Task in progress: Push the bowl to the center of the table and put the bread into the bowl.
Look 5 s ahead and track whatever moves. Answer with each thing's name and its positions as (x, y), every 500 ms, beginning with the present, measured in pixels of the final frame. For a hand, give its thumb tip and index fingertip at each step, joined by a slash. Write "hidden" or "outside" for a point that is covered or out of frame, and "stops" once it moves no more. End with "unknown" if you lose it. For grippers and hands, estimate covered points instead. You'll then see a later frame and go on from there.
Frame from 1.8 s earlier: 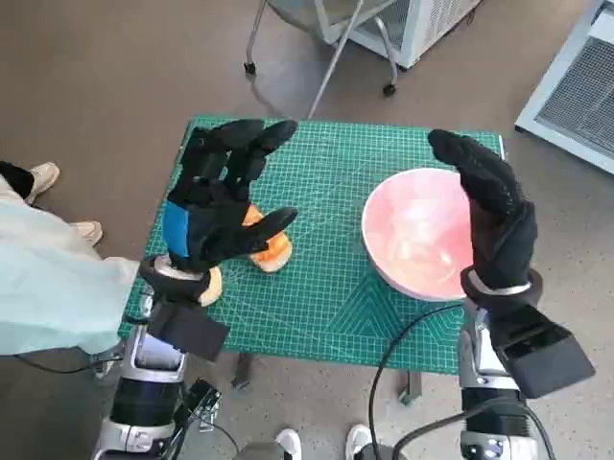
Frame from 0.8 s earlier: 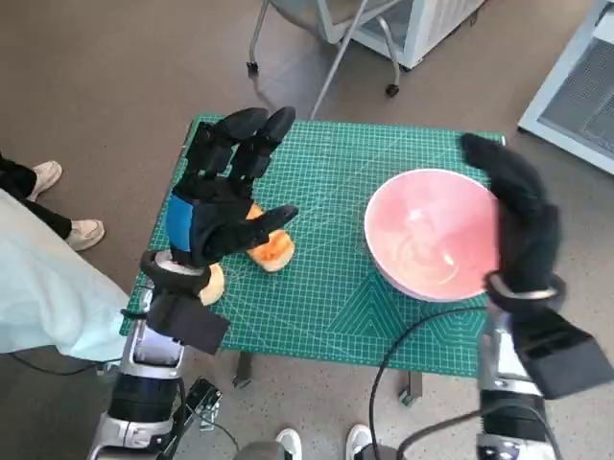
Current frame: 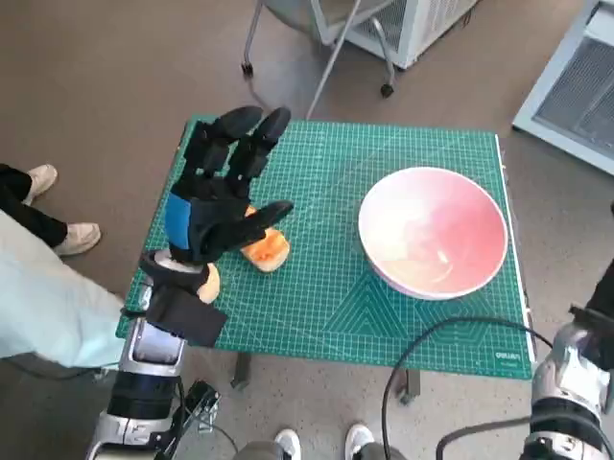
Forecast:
pink bowl: (435, 235) (435, 235) (423, 230) (412, 225) (398, 220) (375, 214) stops
left robot hand: (291, 205)/(288, 110) (290, 204)/(288, 110) (282, 205)/(279, 109) (273, 205)/(269, 108) (265, 206)/(260, 108) (258, 207)/(253, 109) (253, 205)/(246, 107) (246, 207)/(242, 109) (231, 212)/(238, 119) (222, 230)/(251, 154) (219, 257)/(276, 206)
right robot hand: outside (610, 210)/(574, 191) (584, 190)/(546, 174) (559, 171)/(518, 158) (532, 152)/(489, 142) (504, 136)/(460, 130) (505, 133)/(463, 126) (526, 128)/(479, 115) (557, 126)/(488, 88) (570, 143)/(481, 88) (571, 174)/(465, 105)

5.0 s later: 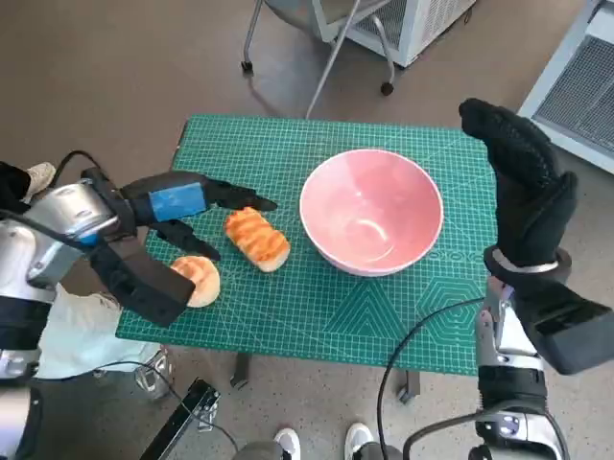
oblong striped bread: (259, 238) (259, 238) (259, 238) (259, 238) (256, 239) (250, 243) (243, 247) stops
left robot hand: (219, 257)/(276, 206) (226, 255)/(280, 209) (232, 253)/(284, 215) (239, 250)/(288, 222) (243, 247)/(287, 228) (242, 243)/(276, 234) (242, 239)/(266, 240) (240, 239)/(263, 239) (223, 236)/(270, 209) (218, 241)/(267, 210) (213, 247)/(264, 211)
right robot hand: (571, 174)/(465, 105) (569, 176)/(467, 110) (568, 178)/(466, 113) (569, 180)/(465, 116) (570, 183)/(464, 118) (569, 185)/(464, 120) (568, 187)/(464, 123) stops

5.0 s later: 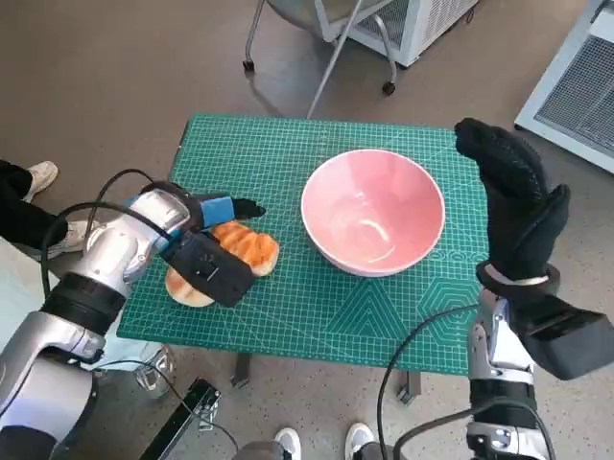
oblong striped bread: (243, 247) (243, 247) (245, 248) (249, 229) (252, 209) (289, 150) (342, 163) (356, 185) (354, 203) (355, 214) (361, 217)
left robot hand: (213, 247)/(264, 211) (211, 255)/(263, 222) (226, 263)/(270, 221) (230, 244)/(273, 205) (233, 226)/(276, 189) (262, 169)/(315, 127) (317, 181)/(374, 147) (335, 202)/(388, 166) (327, 206)/(385, 165) (289, 210)/(354, 168) (223, 232)/(290, 191)
right robot hand: (564, 187)/(461, 125) (565, 187)/(462, 125) (568, 188)/(463, 125) (571, 187)/(465, 124) (574, 187)/(466, 124) (579, 186)/(469, 123) (585, 189)/(471, 124) (593, 194)/(477, 128) (595, 196)/(478, 129) (590, 194)/(474, 129) (580, 191)/(465, 129)

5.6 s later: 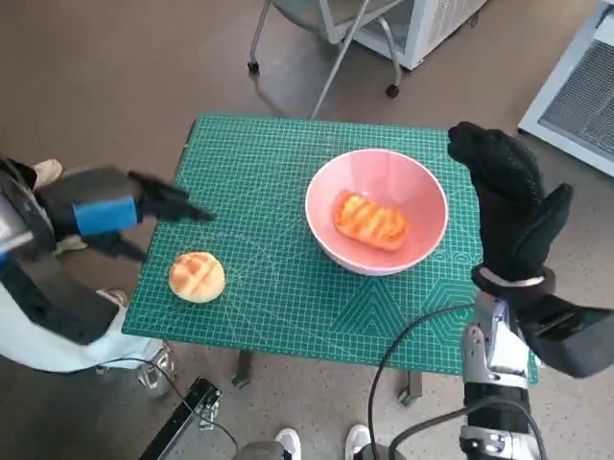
round bread bun: (195, 280) (195, 280) (195, 280) (195, 278) (198, 269) (201, 260) (243, 236) (311, 203) (366, 182) (368, 213) (367, 239)
left robot hand: (145, 258)/(212, 218) (145, 287)/(210, 241) (161, 296)/(221, 251) (174, 300)/(230, 263) (180, 289)/(231, 258) (186, 278)/(233, 254) (230, 256)/(277, 233) (297, 226)/(348, 200) (352, 205)/(407, 174) (357, 217)/(415, 171) (360, 225)/(420, 168)
right robot hand: (568, 187)/(455, 128) (565, 181)/(452, 127) (572, 183)/(456, 127) (581, 183)/(464, 126) (584, 185)/(467, 127) (588, 187)/(470, 129) (594, 187)/(475, 129) (602, 185)/(483, 127) (609, 185)/(488, 127) (607, 188)/(485, 129) (603, 190)/(482, 129)

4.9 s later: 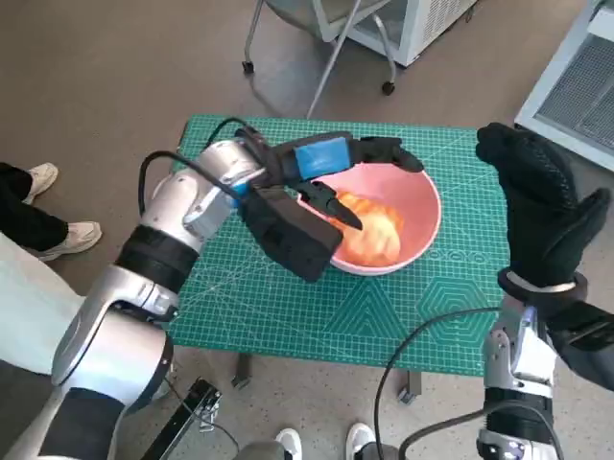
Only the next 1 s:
round bread bun: (369, 239) (357, 241) (357, 241)
left robot hand: (362, 227)/(422, 169) (351, 218)/(410, 163) (321, 192)/(358, 113)
right robot hand: (605, 191)/(484, 130) (596, 185)/(474, 126) (602, 181)/(477, 114)

